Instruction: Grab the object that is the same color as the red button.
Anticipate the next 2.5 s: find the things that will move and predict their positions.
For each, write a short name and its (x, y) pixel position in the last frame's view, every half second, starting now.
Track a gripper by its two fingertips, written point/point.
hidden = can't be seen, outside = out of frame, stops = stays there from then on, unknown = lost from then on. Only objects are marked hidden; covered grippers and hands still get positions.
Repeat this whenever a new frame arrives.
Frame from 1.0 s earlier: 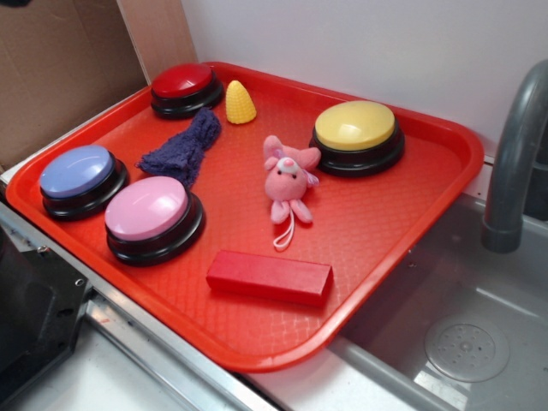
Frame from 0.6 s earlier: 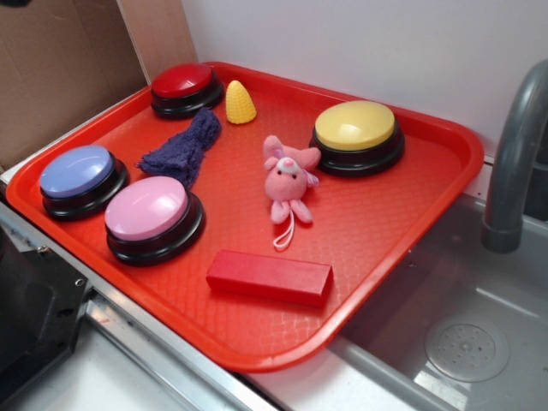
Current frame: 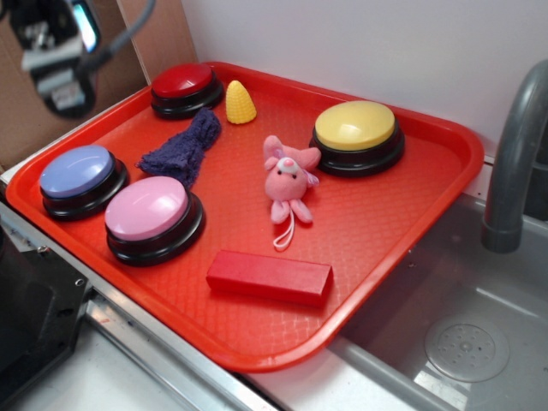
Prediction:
red rectangular block: (270, 278) (270, 278) (270, 278) (267, 274) (263, 266) (259, 260)
robot's right gripper: (101, 63)/(98, 110) (200, 178)/(169, 237) (268, 231)/(242, 294) (288, 266)/(263, 331) (289, 275)/(272, 325) (258, 239)/(253, 285)

